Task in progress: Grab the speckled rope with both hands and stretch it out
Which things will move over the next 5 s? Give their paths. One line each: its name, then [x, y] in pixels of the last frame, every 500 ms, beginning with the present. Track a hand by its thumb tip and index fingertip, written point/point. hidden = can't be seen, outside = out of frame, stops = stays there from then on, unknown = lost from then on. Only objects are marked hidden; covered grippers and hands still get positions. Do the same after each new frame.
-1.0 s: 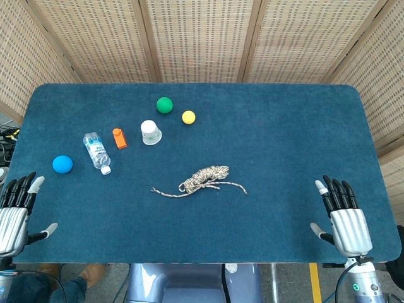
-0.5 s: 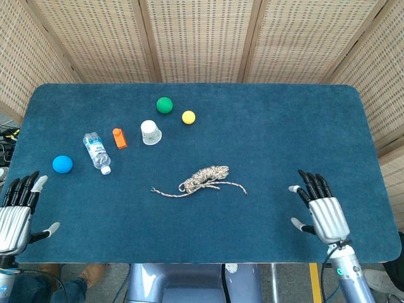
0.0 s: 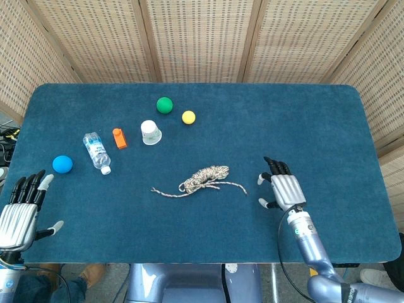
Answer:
left robot hand: [62, 223]/[52, 176] [64, 223]/[55, 177] [65, 224]/[58, 177] [67, 224]/[60, 177] [68, 224]/[61, 177] [68, 224]/[62, 178] [104, 208]/[108, 178] [139, 197]/[146, 180] [151, 193]/[156, 183] [156, 192]/[159, 186] [158, 193]/[161, 188]
right robot hand: [260, 200]/[259, 183] [245, 194]/[246, 181] [243, 193]/[245, 183] [244, 195]/[245, 186] [244, 194]/[245, 190] [245, 192]/[246, 188] [243, 191]/[243, 187] [241, 191]/[241, 187] stops

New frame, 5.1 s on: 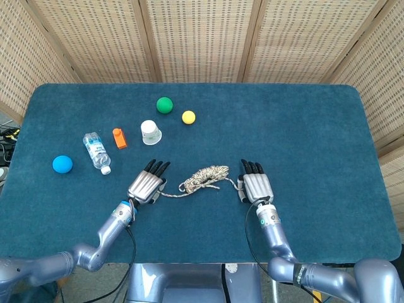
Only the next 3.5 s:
left robot hand: [158, 193]/[161, 189] [159, 193]/[161, 189] [158, 193]/[160, 189] [140, 181]/[142, 177] [109, 171]/[111, 167] [92, 168]/[93, 159] [91, 175]/[89, 148] [89, 181]/[82, 136]
right robot hand: [240, 191]/[240, 187] [240, 191]/[240, 187] [241, 191]/[241, 187] [251, 184]/[251, 180] [276, 179]/[276, 175] [290, 182]/[291, 168] [287, 188]/[289, 155] [285, 187]/[288, 145]

